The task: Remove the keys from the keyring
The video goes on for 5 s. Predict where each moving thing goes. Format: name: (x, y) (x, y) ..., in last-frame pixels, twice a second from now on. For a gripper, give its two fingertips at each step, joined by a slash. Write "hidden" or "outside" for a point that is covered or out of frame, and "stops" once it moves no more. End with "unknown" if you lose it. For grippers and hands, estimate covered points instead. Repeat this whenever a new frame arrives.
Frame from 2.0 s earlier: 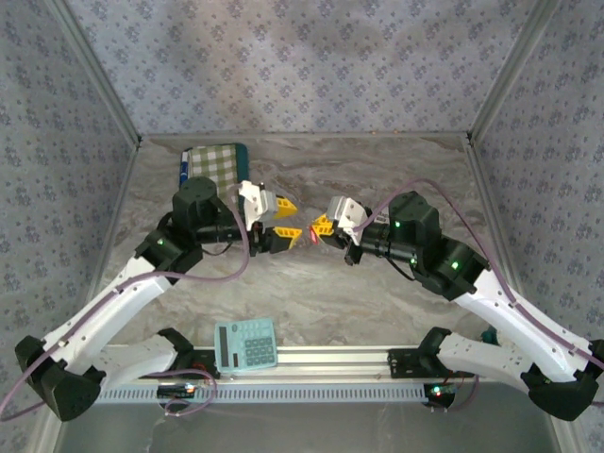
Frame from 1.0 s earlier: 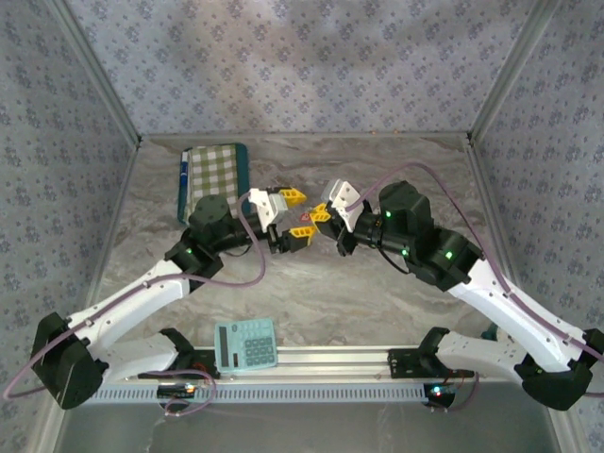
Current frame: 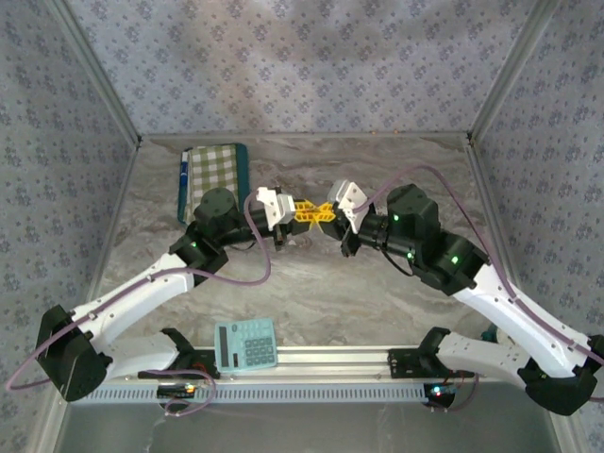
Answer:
keyring with red tag: (308, 210) (308, 212) (307, 214) (306, 218) (306, 221) (308, 227) (307, 227) (306, 224) (310, 225) (317, 215) (319, 213)
robot's left gripper: (319, 211)/(319, 212) (317, 214)/(317, 216) (316, 214)/(317, 216) (316, 217)/(316, 219) (316, 229)/(316, 231) (316, 235)/(316, 237) (314, 234)/(315, 236) (313, 227)/(314, 234) (312, 222)/(314, 243) (293, 213)/(301, 233) (291, 200)/(300, 224)
robot's right gripper: (315, 214)/(315, 214) (318, 218)/(318, 218) (315, 222)/(315, 222) (310, 219)/(310, 218) (310, 225)/(310, 225) (313, 230)/(313, 229) (313, 230)/(313, 230) (317, 222)/(317, 222) (324, 216)/(324, 215) stops

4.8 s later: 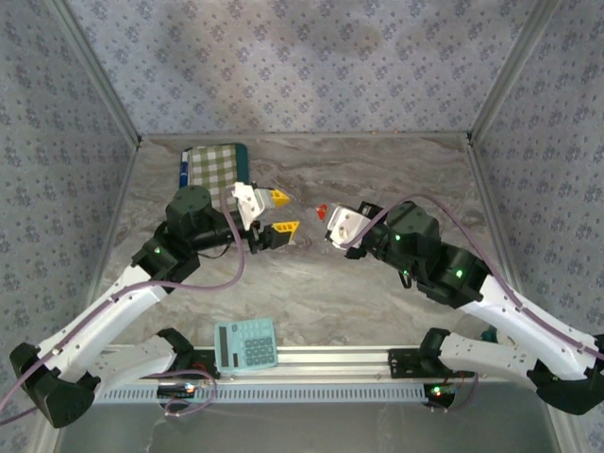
keyring with red tag: (322, 211) (315, 216) (315, 218) (314, 220) (315, 219) (317, 223) (315, 229) (314, 234) (318, 237) (320, 235) (319, 230)
robot's left gripper: (290, 202)/(298, 223) (299, 197)/(305, 220) (307, 199)/(310, 220) (312, 204)/(313, 226) (314, 212)/(315, 222) (315, 218)/(315, 219) (312, 223)/(312, 224) (307, 217)/(306, 227) (305, 212)/(305, 226) (305, 210)/(309, 235) (320, 204)/(327, 231)
robot's right gripper: (329, 212)/(329, 212) (326, 214)/(326, 213) (326, 217)/(326, 217) (324, 218)/(324, 218) (323, 219)/(323, 218) (325, 221)/(325, 221) stops

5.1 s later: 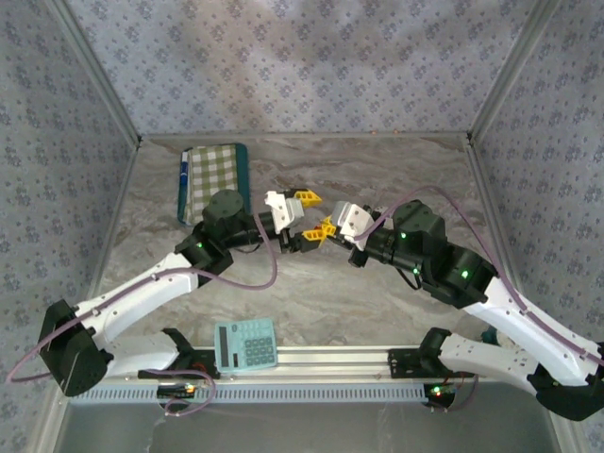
keyring with red tag: (319, 229) (318, 222) (319, 218) (319, 217) (318, 216) (318, 216) (319, 218) (316, 213) stops
robot's left gripper: (322, 203)/(329, 230) (327, 206)/(331, 222) (328, 218)/(329, 219) (326, 222)/(326, 223) (323, 207)/(330, 227) (307, 202)/(319, 226) (316, 202)/(327, 227) (326, 202)/(330, 215) (327, 208)/(327, 210) (325, 204)/(330, 220) (329, 201)/(335, 219)
robot's right gripper: (324, 224)/(324, 224) (324, 223)/(324, 222) (329, 215)/(329, 215) (332, 221)/(332, 221) (331, 205)/(331, 205) (327, 212)/(327, 212) (326, 213)/(326, 213) (323, 213)/(323, 213) (327, 212)/(327, 211) (329, 209)/(330, 208) (330, 208)/(330, 208)

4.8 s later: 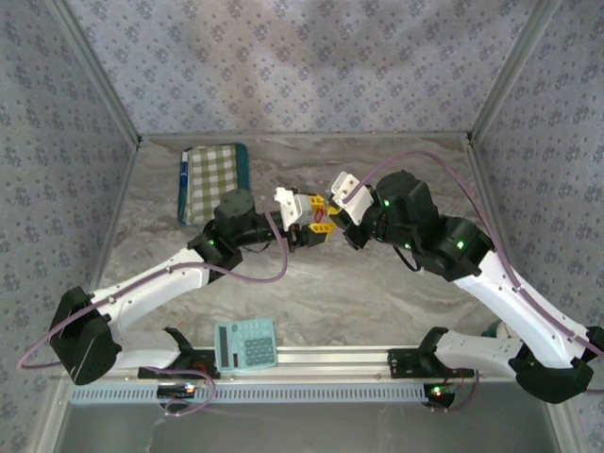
keyring with red tag: (319, 214) (321, 209) (324, 206) (327, 205) (329, 206) (329, 206) (329, 205) (329, 203) (331, 203) (333, 202) (335, 200)
robot's left gripper: (330, 206)/(335, 224) (330, 201)/(334, 214) (332, 205)/(333, 207) (333, 203)/(335, 209) (332, 199)/(336, 211) (335, 194)/(340, 209) (336, 195)/(339, 203) (338, 203)/(338, 204) (334, 201)/(336, 209) (340, 198)/(345, 212) (342, 198)/(344, 203)
robot's right gripper: (330, 208)/(330, 208) (330, 208)/(330, 208) (330, 208)/(330, 208) (333, 209)/(333, 209) (334, 207)/(334, 207) (334, 207)/(334, 206) (334, 205)/(335, 205) (340, 203)/(340, 203) stops

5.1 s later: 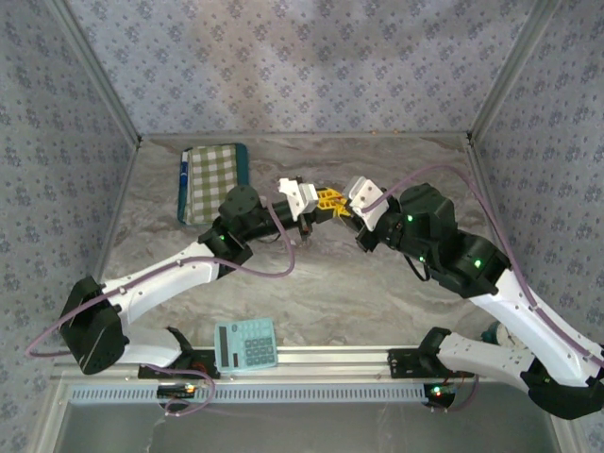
keyring with red tag: (336, 200) (337, 204) (336, 206) (335, 209) (334, 211) (331, 216) (326, 218) (314, 223) (311, 225) (309, 227) (305, 227)
robot's left gripper: (342, 199)/(342, 199) (344, 202)/(344, 203) (346, 210)/(346, 210) (344, 213)/(344, 214) (340, 215)/(340, 215) (339, 219)/(339, 219) (334, 222)/(335, 223) (326, 223)/(326, 224) (325, 228)/(326, 229) (320, 230)/(320, 231) (314, 224)/(314, 225)
robot's right gripper: (340, 206)/(340, 205) (346, 211)/(346, 211) (345, 219)/(345, 219) (341, 221)/(342, 220) (337, 221)/(337, 221) (338, 227)/(338, 227) (332, 228)/(332, 228) (324, 228)/(324, 228) (324, 233)/(324, 233) (318, 234)/(318, 234) (311, 230)/(311, 229)

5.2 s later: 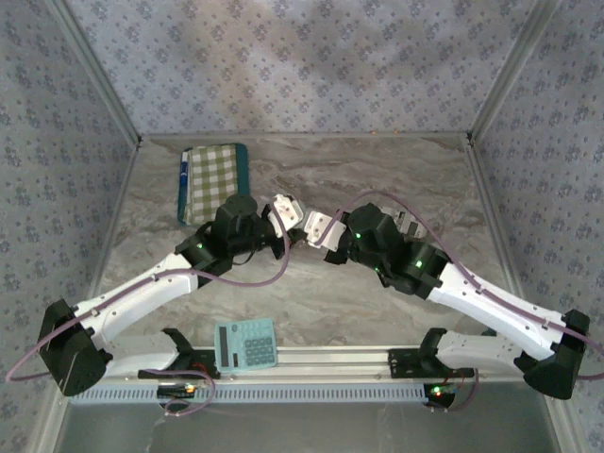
robot's left gripper: (313, 224)/(313, 224) (311, 220)/(312, 221) (310, 228)/(310, 229) (308, 229)/(309, 230) (315, 235)/(315, 236) (318, 239)/(318, 240) (310, 235)/(310, 235) (306, 227)/(306, 227) (300, 208)/(309, 225) (305, 209)/(315, 230) (312, 211)/(321, 232)
robot's right gripper: (310, 229)/(310, 228) (306, 226)/(306, 226) (306, 233)/(306, 232) (304, 235)/(304, 235) (311, 241)/(311, 240) (315, 245)/(315, 245) (307, 239)/(307, 239) (303, 231)/(303, 231) (305, 229)/(305, 228) (308, 231)/(308, 230) (309, 223)/(309, 223)

